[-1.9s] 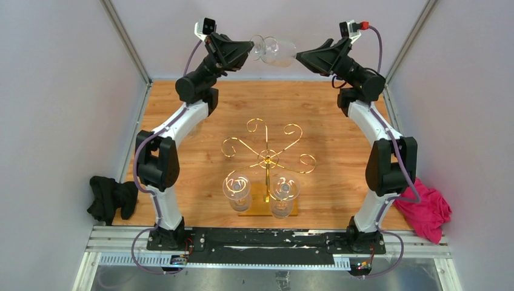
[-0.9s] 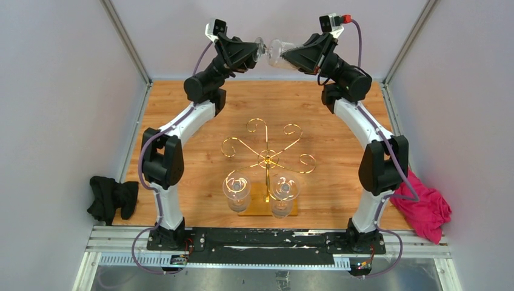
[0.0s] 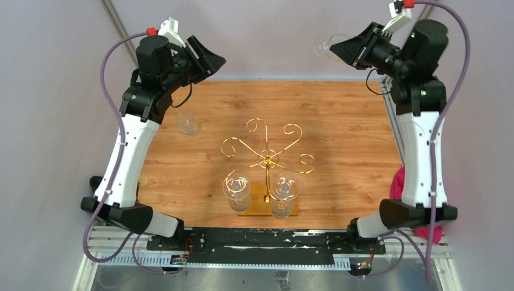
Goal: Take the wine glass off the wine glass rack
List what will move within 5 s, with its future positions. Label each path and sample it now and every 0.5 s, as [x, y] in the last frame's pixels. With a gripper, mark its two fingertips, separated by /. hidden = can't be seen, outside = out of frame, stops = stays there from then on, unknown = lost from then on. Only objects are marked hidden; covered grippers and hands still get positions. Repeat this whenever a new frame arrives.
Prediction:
clear wine glass: [337, 48] [348, 99] [349, 115] [347, 120] [347, 122] [347, 122] hidden [347, 122] stops
robot's left gripper: [213, 65]/[224, 59] [193, 103]/[209, 99] [192, 111]/[209, 107] [193, 111]/[210, 108] [194, 111]/[211, 108] [195, 112]/[212, 108] [195, 114]/[212, 110] [187, 114]/[205, 110] stops
robot's right gripper: [332, 47]/[334, 47] [342, 99]/[345, 99] [341, 115]/[345, 116] [339, 123]/[343, 123] [337, 122]/[345, 123] [345, 101]/[356, 102] [304, 104]/[311, 101] [260, 151]/[269, 140] [258, 161]/[268, 150] stops

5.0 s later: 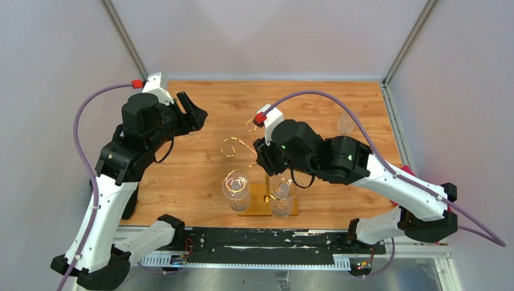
gold wine glass rack: [268, 173] [268, 173] [268, 173] [268, 172] [266, 170] [264, 167] [264, 167] [264, 167] [265, 160] [265, 146] [266, 128]
clear wine glass: [283, 196] [283, 196] [283, 196] [285, 194] [287, 185] [289, 173] [290, 175] [291, 175] [290, 167] [290, 150] [288, 132]
clear wine glass: [238, 192] [238, 192] [238, 192] [240, 192] [245, 190] [250, 186] [250, 187] [251, 187] [251, 179] [251, 161] [252, 139]
robot's right gripper: [258, 159]/[267, 152] [264, 157]/[281, 143] [264, 158]/[271, 152] [265, 156]/[269, 152] [265, 148]/[268, 144] [265, 128]/[268, 126] [254, 146]/[264, 138] [261, 141]/[262, 141] [261, 135]/[262, 135] [264, 120]/[265, 119] [266, 98]/[266, 98]

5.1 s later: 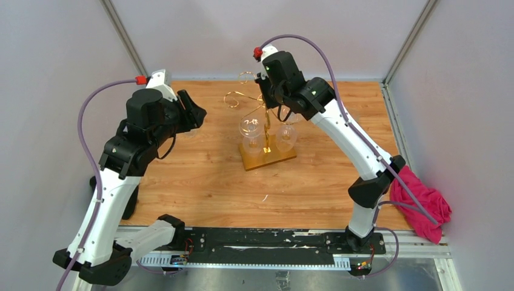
clear wine glass: [288, 130] [288, 122] [288, 121] [288, 121] [288, 121] [288, 121] [288, 120] [290, 116] [290, 118] [288, 120] [283, 117]
robot's left gripper: [191, 113]/[204, 110] [193, 112]/[206, 110] [196, 114]/[210, 111] [203, 111]/[218, 108] stops
robot's right gripper: [266, 96]/[267, 96] [264, 89]/[268, 87] [285, 81]/[298, 77] [314, 97]/[323, 98] [306, 96]/[311, 100] [303, 99]/[307, 102] [299, 99]/[301, 101] [296, 101]/[297, 102] [297, 101]/[297, 101] [296, 102]/[296, 102] [288, 100]/[288, 101]

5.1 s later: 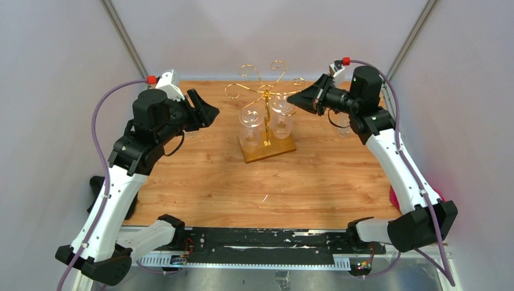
clear wine glass: [282, 117] [287, 109] [305, 107] [320, 105] [293, 90] [284, 83] [268, 92] [269, 96] [254, 100] [228, 111] [209, 100]
robot's left gripper: [204, 112]/[218, 109] [204, 112]/[217, 109] [204, 112]/[218, 109] [217, 107]/[229, 107] [240, 103]/[241, 113] [235, 99]/[229, 110] [237, 97]/[231, 108] [237, 96]/[231, 107] [235, 94]/[229, 104] [209, 120]/[202, 130] [206, 116]/[205, 121]
robot's right gripper: [288, 99]/[288, 99] [291, 90]/[292, 90] [311, 93]/[311, 93] [333, 96]/[333, 96] [316, 72]/[315, 72] [306, 74]/[306, 74] [283, 83]/[283, 83] [289, 85]/[289, 85] [275, 90]/[275, 90] [272, 94]/[271, 94] [267, 87]/[266, 87]

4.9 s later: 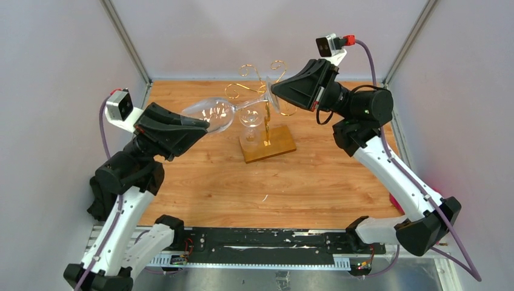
clear wine glass: [224, 110] [172, 75] hidden [182, 137] stops
robot's left gripper: [210, 120]/[208, 124] [188, 100]/[189, 103] [143, 58]/[148, 56] [179, 127]/[183, 127] [188, 138]/[192, 137] [187, 133]/[191, 132] [183, 136]/[189, 133] [164, 119]/[177, 114] [174, 104]/[187, 100] [181, 107]/[194, 103] [181, 108]/[194, 105]
robot's right gripper: [268, 89]/[268, 89] [271, 99]/[267, 95] [307, 89]/[316, 86] [305, 94]/[317, 95] [306, 98]/[319, 100] [305, 100]/[317, 103] [304, 100]/[316, 103] [303, 102]/[314, 105] [283, 118]/[289, 117] [258, 123]/[265, 125] [250, 119]/[255, 121]

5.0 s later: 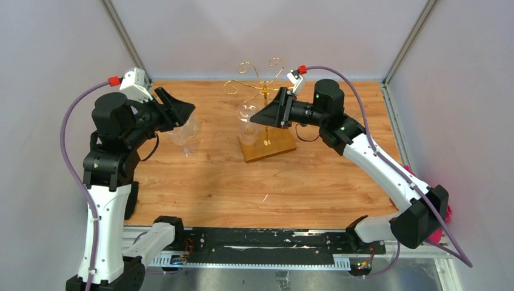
clear wine glass: [249, 124] [252, 127] [252, 128] [251, 128] [256, 125] [257, 127] [262, 127] [261, 130] [257, 133] stops
robot's left gripper: [181, 108]/[194, 105] [204, 119]/[215, 114] [229, 126]/[238, 121] [242, 122]/[251, 118] [248, 123]/[251, 121] [248, 125]/[251, 123] [250, 115]/[252, 113] [249, 120]/[254, 117] [241, 124]/[249, 119] [245, 127]/[254, 121] [252, 123]/[256, 119]
robot's right gripper: [251, 118]/[256, 120] [255, 123]/[262, 124] [263, 121]/[271, 121] [265, 121]/[274, 120] [268, 119]/[276, 119] [271, 119]/[279, 118] [272, 120]/[280, 119] [273, 120]/[281, 119] [271, 122]/[279, 122] [274, 119]/[282, 120] [278, 118]/[285, 119]

